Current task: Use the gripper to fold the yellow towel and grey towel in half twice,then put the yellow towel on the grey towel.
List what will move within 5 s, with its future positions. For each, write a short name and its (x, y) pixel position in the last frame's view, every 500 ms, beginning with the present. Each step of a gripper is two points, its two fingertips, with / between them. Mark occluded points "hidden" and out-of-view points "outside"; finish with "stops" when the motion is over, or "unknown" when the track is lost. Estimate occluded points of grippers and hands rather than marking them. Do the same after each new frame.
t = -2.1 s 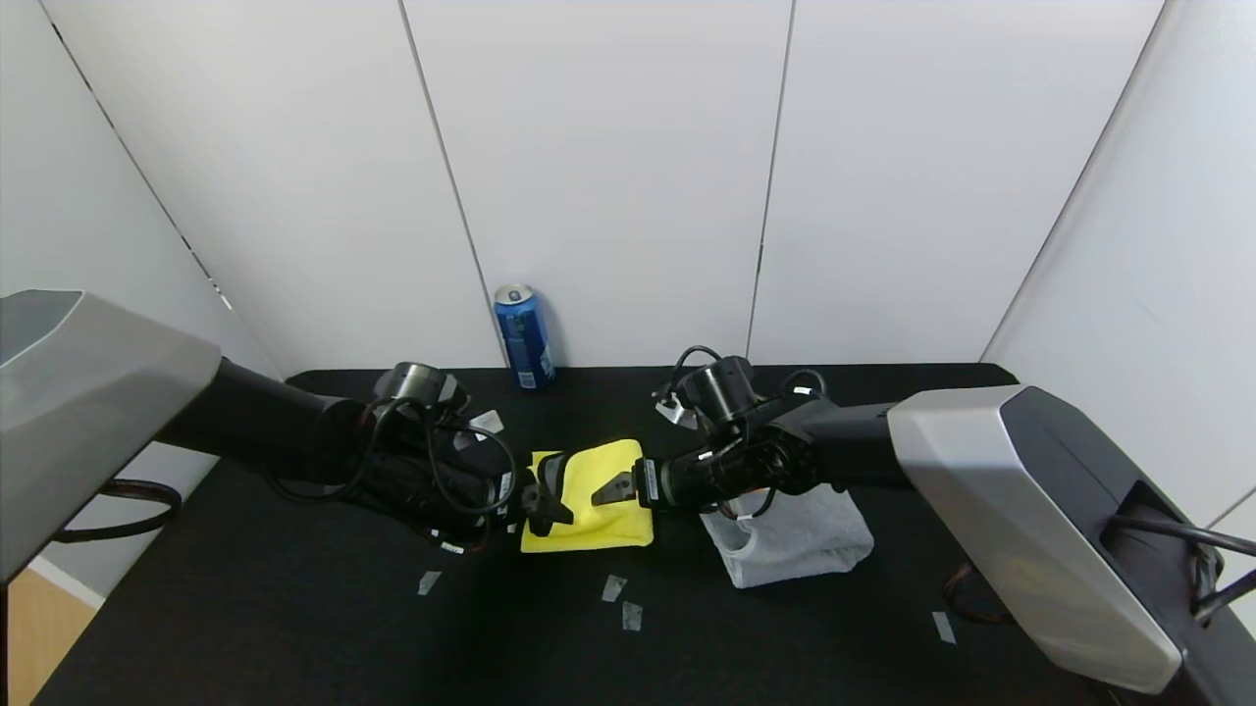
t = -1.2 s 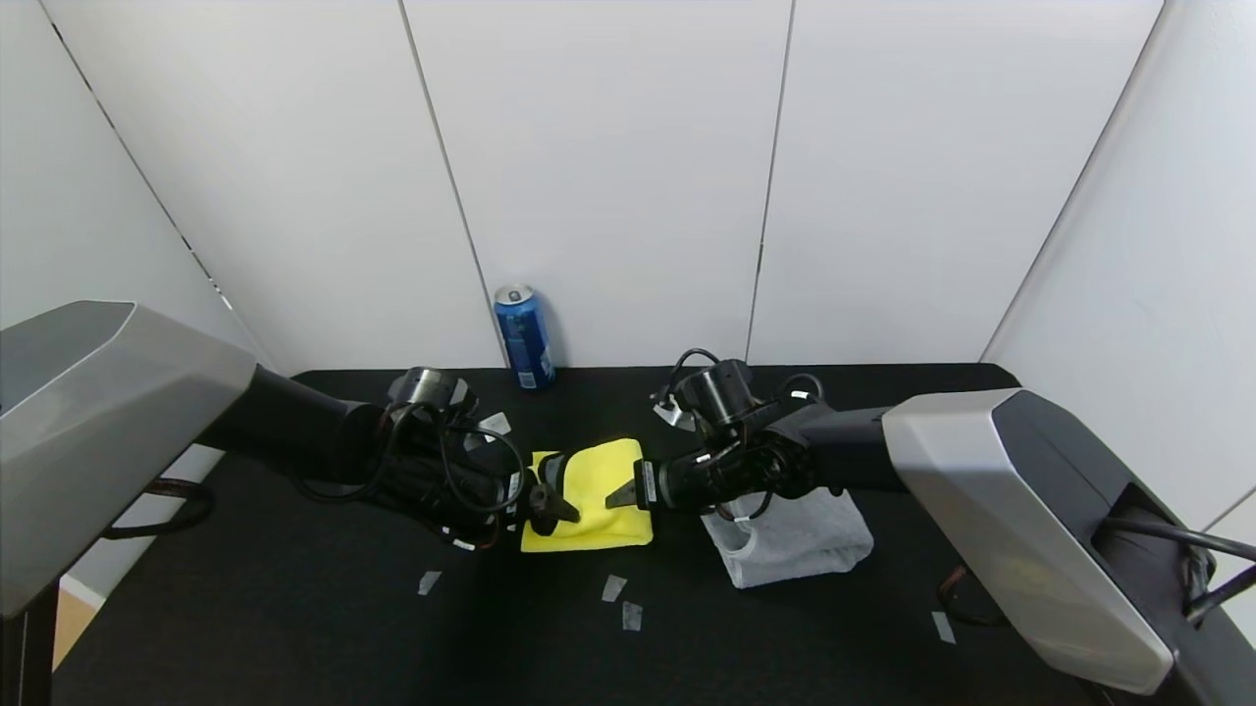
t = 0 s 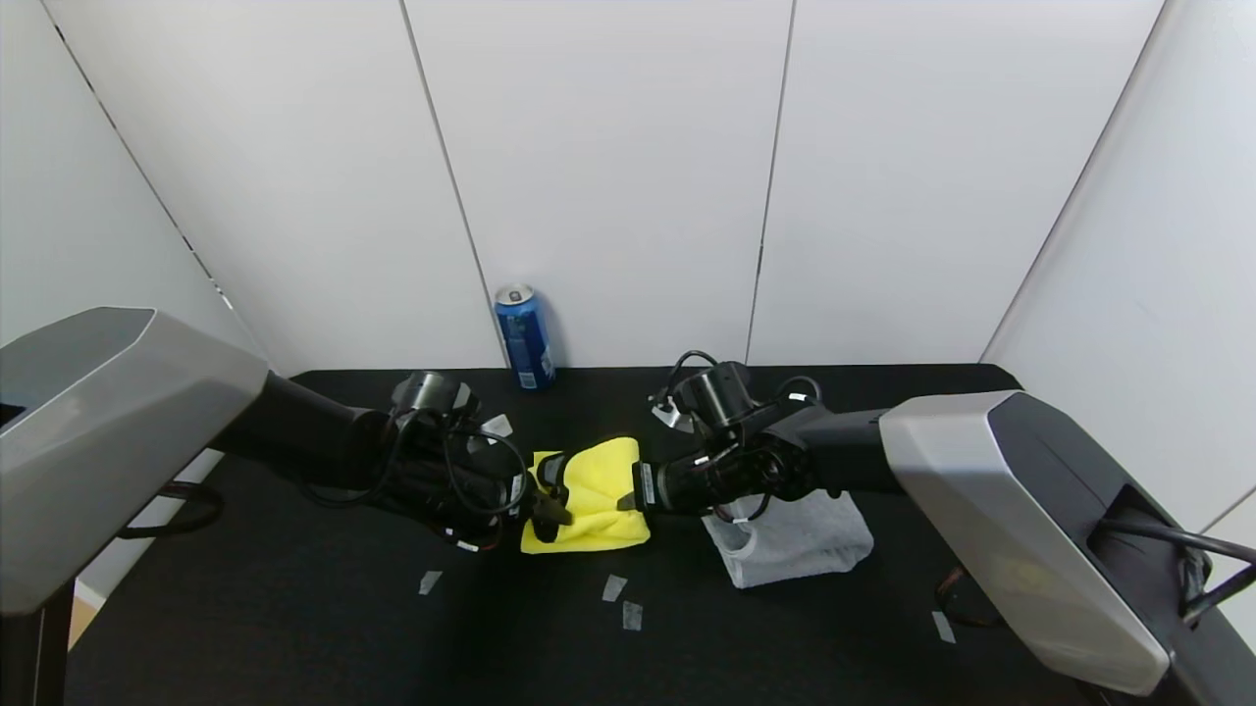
yellow towel: (587, 498) (589, 498) (589, 494) (589, 483) (605, 467) (642, 451) (704, 451) (765, 452) (795, 465) (794, 478) (786, 485)
robot's left gripper: (520, 538)/(566, 525) (541, 533)/(545, 532) (540, 530)/(543, 529) (535, 506)/(539, 505) (543, 489)/(547, 488) (577, 482)/(582, 482) (650, 484)/(656, 485) (714, 487)/(719, 487) (754, 507)/(759, 508) (742, 510)/(747, 511) (732, 513)/(737, 514)
robot's right gripper: (624, 506)/(628, 506) (625, 506)/(628, 506) (624, 505)/(627, 506) (629, 492)/(633, 492) (653, 474)/(657, 474) (704, 452)/(708, 453) (762, 447)/(766, 448) (819, 444)/(823, 445) (849, 453)/(853, 455) (844, 479)/(848, 481) (837, 492)/(840, 493)

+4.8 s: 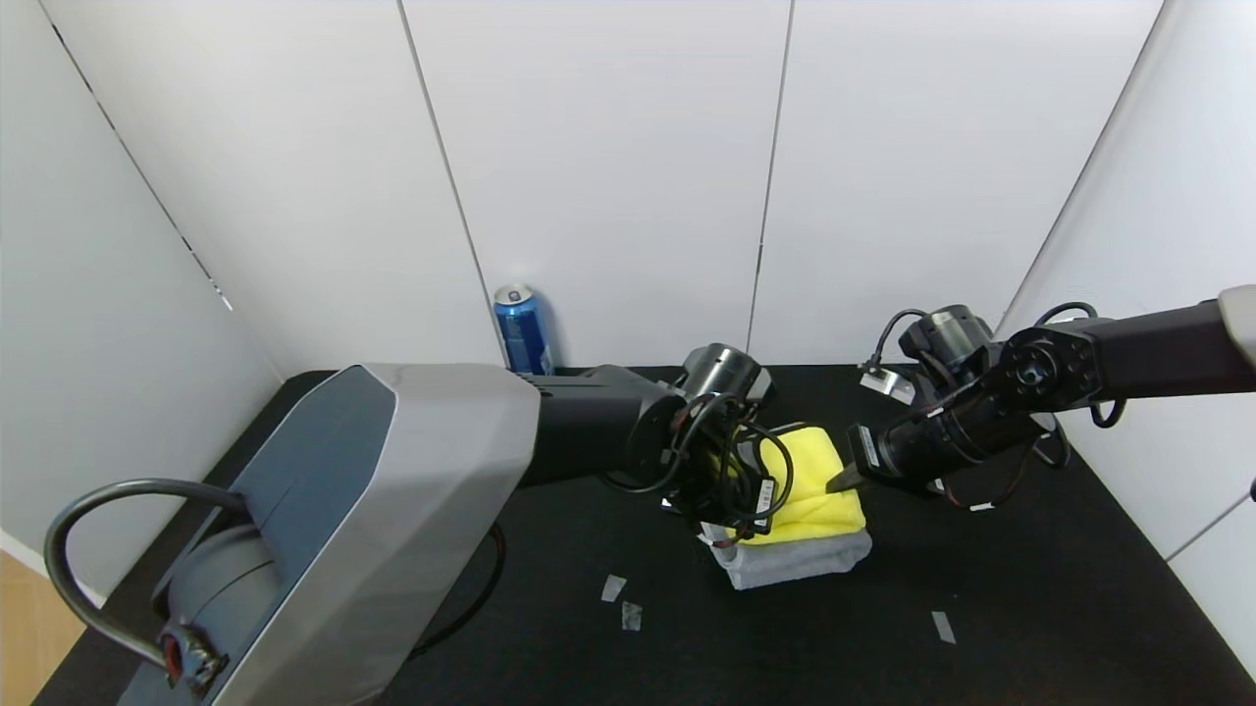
robot's left gripper: (733, 512)/(739, 513) (714, 510)/(743, 517) (705, 509)/(753, 520) (679, 505)/(751, 522) (679, 505)/(751, 522) (646, 477)/(739, 497) (596, 472)/(699, 495) (532, 474)/(648, 500) (454, 475)/(579, 499) (395, 490)/(524, 515) (302, 494)/(439, 515)
robot's right gripper: (839, 490)/(843, 491) (827, 490)/(849, 498) (819, 488)/(855, 500) (810, 475)/(864, 495) (810, 475)/(864, 495) (827, 455)/(893, 481) (848, 452)/(918, 482) (887, 465)/(962, 495) (936, 481)/(1016, 510) (983, 491)/(1064, 520) (1041, 511)/(1138, 531)

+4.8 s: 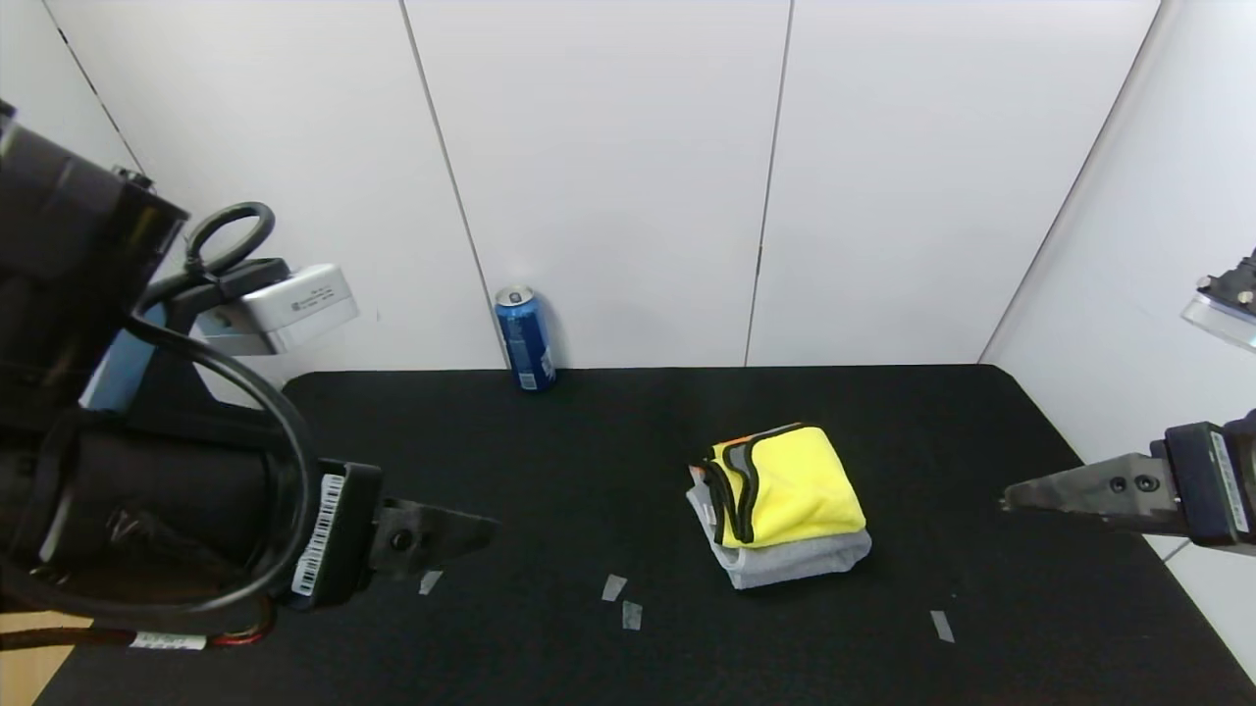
robot's left gripper: (350, 500)/(483, 525) (223, 495)/(368, 512) (65, 519)/(221, 525) outside/(65, 595) outside outside outside outside outside outside outside
robot's right gripper: (1018, 498)/(1114, 522) (1100, 520)/(1197, 537) (1223, 542)/outside outside outside outside outside outside outside outside outside

